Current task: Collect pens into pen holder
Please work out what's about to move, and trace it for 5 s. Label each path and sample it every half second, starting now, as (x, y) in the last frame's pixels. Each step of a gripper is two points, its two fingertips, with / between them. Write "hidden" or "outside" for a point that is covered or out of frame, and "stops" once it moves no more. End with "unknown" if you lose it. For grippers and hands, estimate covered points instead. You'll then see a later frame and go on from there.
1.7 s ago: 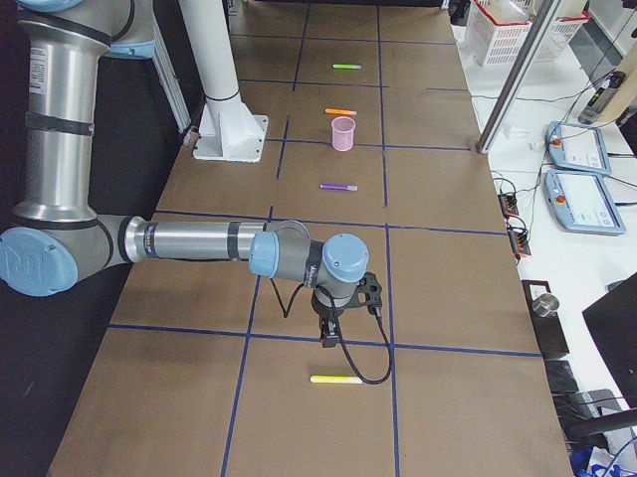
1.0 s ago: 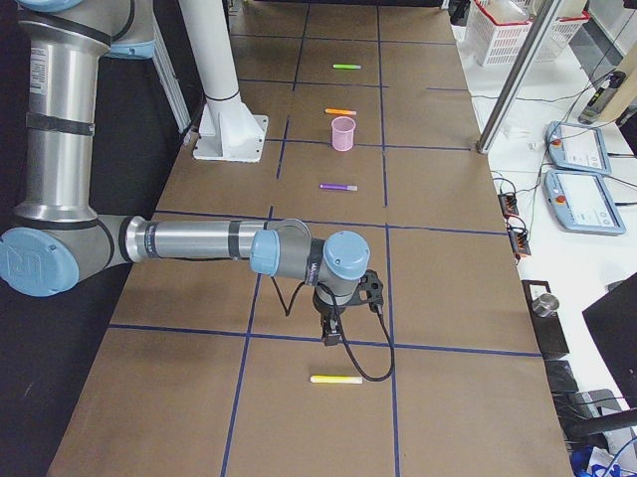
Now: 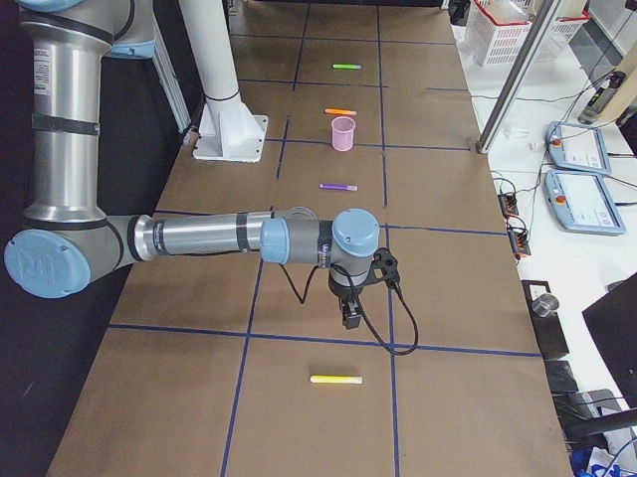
green highlighter pen: (346, 67) (346, 67) (346, 67) (346, 67) (346, 67) (346, 67) (351, 67) (356, 67) (367, 71) (381, 77) (369, 95)
robot's left gripper: (365, 3)/(359, 10) (361, 26)/(360, 35) (355, 44)/(354, 54) (350, 56)/(349, 66) (349, 64)/(348, 72) (349, 66)/(348, 71) (349, 67)/(349, 70) (356, 66)/(356, 68) (376, 67)/(376, 69) (384, 77)/(385, 79) (372, 95)/(371, 97)

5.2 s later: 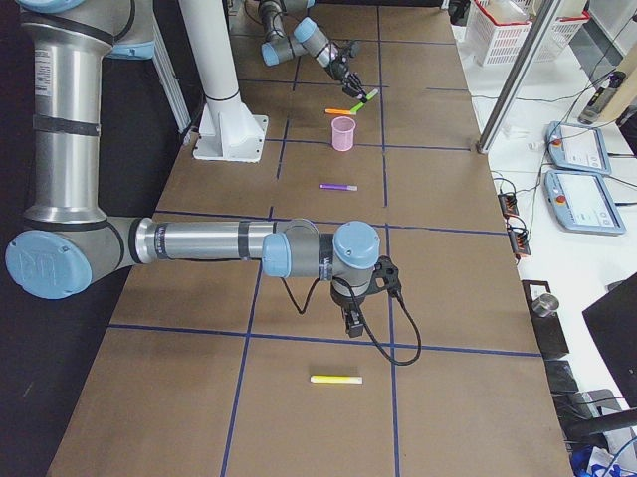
green highlighter pen: (364, 101) (352, 113) (349, 120) (346, 127) stops
yellow highlighter pen: (336, 380) (336, 380) (336, 380) (336, 380) (336, 380) (336, 380) (336, 380) (336, 380) (336, 380) (336, 380) (354, 350)
robot's left gripper: (367, 101)/(366, 103) (356, 113)/(354, 115) (354, 110)/(350, 117) (351, 97)/(343, 107) (351, 80)/(345, 92) (349, 65)/(342, 76) stops
robot's right gripper: (340, 296)/(350, 329) (339, 297)/(350, 330) (339, 297)/(350, 330) (340, 296)/(350, 329) (339, 302)/(348, 335) (350, 333)/(354, 368) (349, 348)/(353, 379) (343, 362)/(346, 387) (341, 368)/(342, 389) (340, 373)/(341, 387) (346, 370)/(346, 376)

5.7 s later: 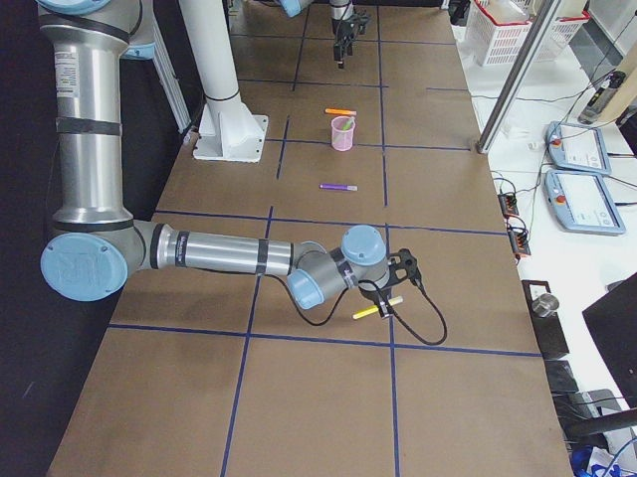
yellow highlighter pen: (378, 308) (379, 253) (380, 198) (381, 143) (364, 124) (357, 118) (354, 118) (351, 119) (348, 125) (345, 130) (344, 130)
robot's left gripper: (351, 56)/(342, 68) (358, 39)/(348, 51) (356, 29)/(349, 40) (353, 27)/(349, 39) (352, 27)/(349, 40) (352, 28)/(349, 40) (352, 28)/(349, 40) (352, 28)/(349, 41) (352, 29)/(349, 41) (345, 43)/(343, 55) (339, 62)/(337, 75)
robot's right gripper: (380, 304)/(382, 309) (393, 231)/(395, 236) (393, 172)/(394, 177) (385, 139)/(385, 143) (365, 119)/(365, 122) (359, 112)/(359, 116) (357, 113)/(357, 117) (353, 116)/(353, 120) (350, 109)/(351, 122) (358, 111)/(358, 130) (373, 126)/(373, 144)

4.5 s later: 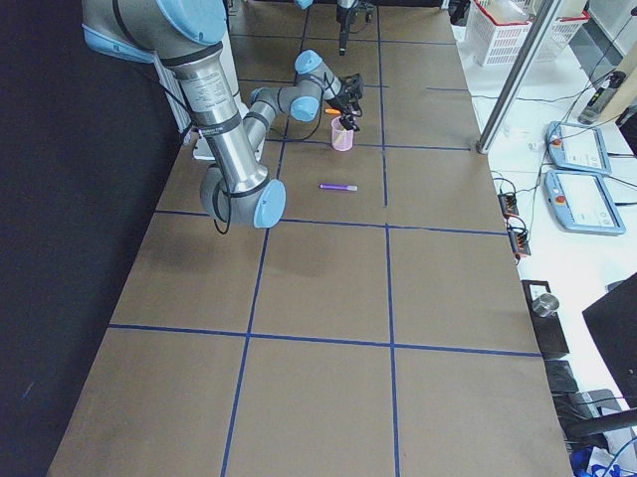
orange highlighter pen: (340, 111) hidden hidden hidden (340, 111) (340, 111) (340, 111) (340, 111) (347, 108) (353, 104) (360, 101)
robot's left gripper: (344, 44)/(342, 56) (339, 63)/(337, 76) (342, 81)/(342, 93) (346, 98)/(347, 106) (344, 103)/(345, 111) (342, 106)/(343, 113) (341, 107)/(341, 114) (340, 108)/(341, 114) (340, 110)/(340, 113) (344, 108)/(344, 111) (361, 102)/(360, 104)
robot's right gripper: (359, 112)/(359, 131) (373, 126)/(373, 145) (383, 146)/(389, 166) (383, 162)/(391, 182) (382, 166)/(390, 186) stops

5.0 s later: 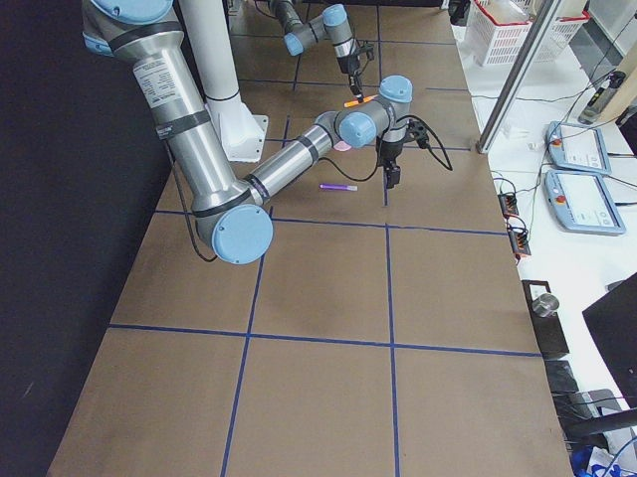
robot's left gripper: (361, 102)/(361, 103) (366, 101)/(365, 103) (358, 112)/(356, 114) (356, 116)/(354, 119) (356, 106)/(346, 116) (354, 97)/(344, 107) (356, 77)/(349, 87) (361, 62)/(352, 73) stops
robot's right gripper: (381, 167)/(389, 187) (381, 167)/(389, 188) (381, 167)/(390, 188) (381, 168)/(390, 188) (382, 167)/(390, 188) (382, 167)/(390, 188) (380, 168)/(387, 188) (374, 169)/(378, 188) (364, 173)/(365, 191) (357, 175)/(358, 190) (349, 180)/(350, 190)

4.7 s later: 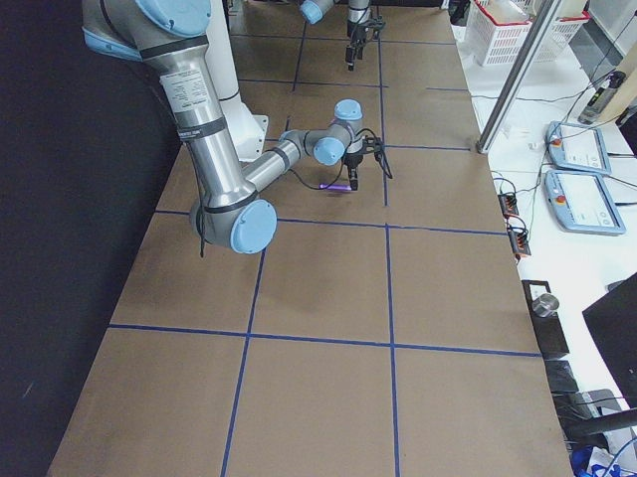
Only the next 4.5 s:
purple highlighter pen: (338, 187) (338, 187) (338, 186) (338, 186) (354, 155) (363, 128) (354, 118) (347, 119) (346, 123) (345, 127)
robot's right gripper: (354, 177)/(355, 190) (348, 181)/(349, 191) (346, 186)/(347, 192) (346, 185)/(346, 188) (360, 160)/(361, 164) (372, 124)/(372, 128) (363, 113)/(362, 117) (357, 117)/(355, 121) (355, 118)/(353, 122) (352, 112)/(349, 125)

